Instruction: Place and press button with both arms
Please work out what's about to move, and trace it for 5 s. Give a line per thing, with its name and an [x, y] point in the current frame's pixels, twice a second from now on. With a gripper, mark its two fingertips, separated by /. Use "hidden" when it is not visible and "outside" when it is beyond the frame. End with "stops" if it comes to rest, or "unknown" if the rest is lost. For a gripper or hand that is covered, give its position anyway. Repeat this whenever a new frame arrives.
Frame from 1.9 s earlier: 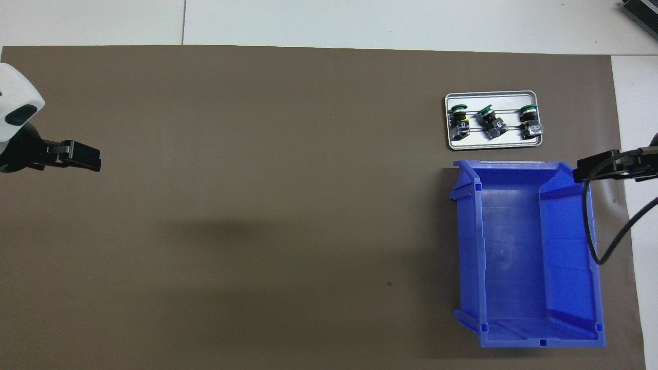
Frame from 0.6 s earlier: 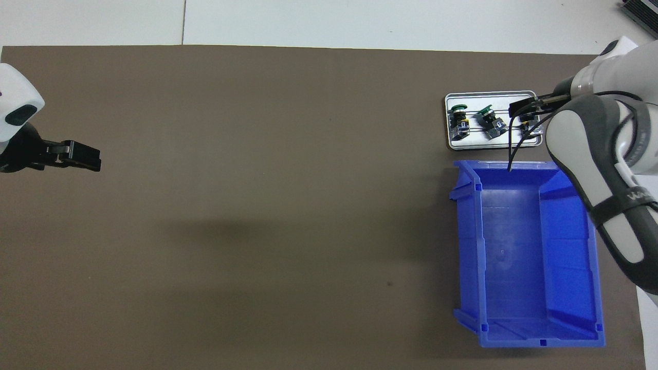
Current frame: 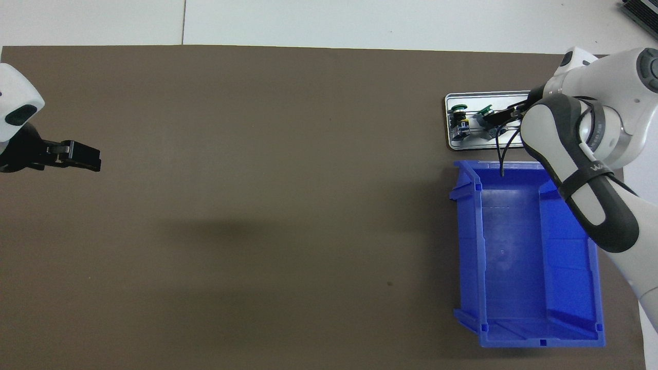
green-capped push button: [491, 121] [491, 121] [491, 121] [505, 103] [455, 109] [404, 116] hidden hidden hidden [266, 205] [265, 207]
robot's right gripper: [516, 111]/[487, 124] [509, 114]/[485, 128] [500, 121]/[486, 129] [506, 110]/[495, 110] [506, 94]/[497, 85] [412, 117]/[407, 103] [322, 180]/[321, 165] [273, 207]/[272, 194] [257, 213]/[257, 200] [260, 213]/[260, 200] [259, 218]/[258, 198]

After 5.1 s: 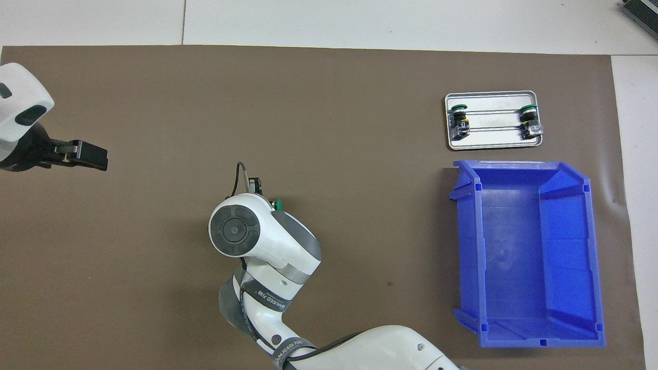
robot's left gripper: [101, 163]/[48, 161] [134, 155]/[83, 145] [185, 171]/[150, 143] [240, 201]/[221, 165] [257, 210]/[244, 174] [268, 218]/[257, 183] [276, 229]/[266, 194] [279, 232]/[270, 198] [279, 228]/[272, 201] [277, 220]/[274, 208] [275, 215]/[274, 210]
robot's right gripper: [259, 220]/[257, 194] [302, 183]/[291, 142] [413, 138]/[384, 102] [541, 123]/[495, 99] [622, 156]/[560, 153] [620, 171]/[561, 170] [632, 172]/[575, 174] [637, 175]/[580, 179] [628, 178]/[570, 179] stops

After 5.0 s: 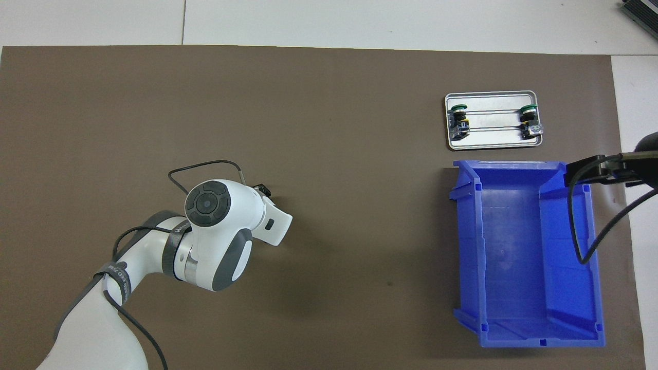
green-capped push button: hidden hidden hidden hidden hidden [240, 190] [244, 190] [255, 196] [254, 205] [254, 211] [253, 217]
robot's left gripper: [275, 215]/[274, 210] [275, 210]/[273, 205] [268, 201]/[267, 198] [259, 195]/[258, 191] [257, 191]/[256, 187] [251, 191]/[249, 187] [260, 191]/[259, 187] [274, 196]/[273, 192] [273, 205]/[272, 201] [274, 212]/[274, 208] [274, 221]/[273, 216]

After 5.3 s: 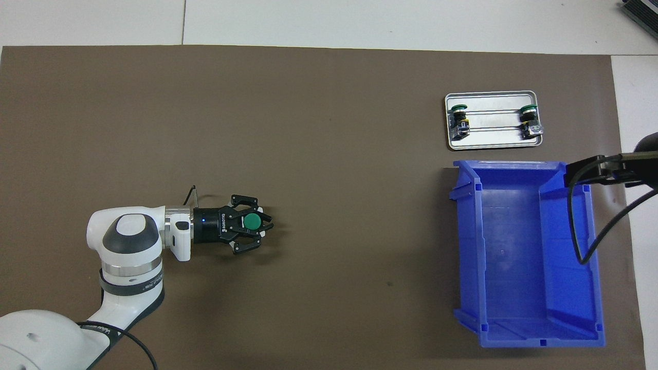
green-capped push button: [253, 221] [253, 224] [256, 231] [256, 238] stops
robot's left gripper: [272, 225]/[271, 213] [266, 229]/[263, 205] [267, 233]/[264, 209] [267, 243]/[265, 219] [264, 254]/[261, 219] [264, 254]/[261, 219] [251, 253]/[248, 218] [212, 249]/[209, 214] [184, 207]/[177, 174] [161, 166]/[151, 137] [202, 171]/[169, 151]

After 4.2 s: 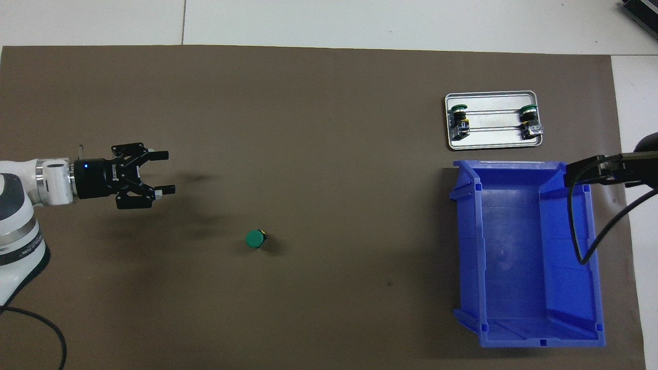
robot's left gripper: [172, 185]/[165, 154] [174, 159]/[155, 134] [235, 181]/[196, 166] [245, 205]/[229, 203] [249, 216]/[241, 215] [256, 229]/[248, 228] [257, 236]/[249, 235] [257, 237]/[249, 236] [257, 237]/[250, 236] [258, 237]/[249, 236] [240, 216]/[228, 215]

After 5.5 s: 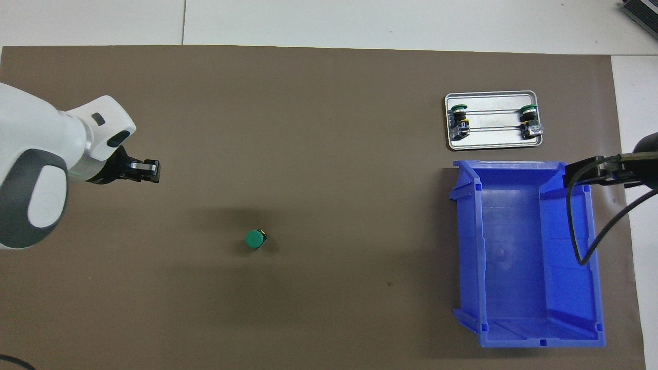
green-capped push button: [256, 238] [256, 238] [256, 238] [256, 238] hidden hidden hidden hidden [485, 158] [498, 177] [512, 199]
robot's left gripper: [155, 176]/[138, 175] [98, 160]/[69, 159] [87, 153]/[50, 149] [112, 149]/[60, 143] [114, 134]/[62, 128] [115, 146]/[64, 138] [114, 147]/[62, 140] [110, 147]/[58, 140] [93, 146]/[40, 141] [93, 148]/[41, 144] [92, 150]/[38, 147]
robot's right gripper: [625, 181]/[567, 182] [510, 184]/[457, 179] [370, 220]/[328, 199] [297, 238]/[263, 214] [278, 249]/[247, 228] [275, 247]/[245, 227] [267, 241]/[256, 233] [305, 209]/[291, 201] [466, 158]/[448, 153] [558, 175]/[542, 173] [520, 207]/[507, 205]

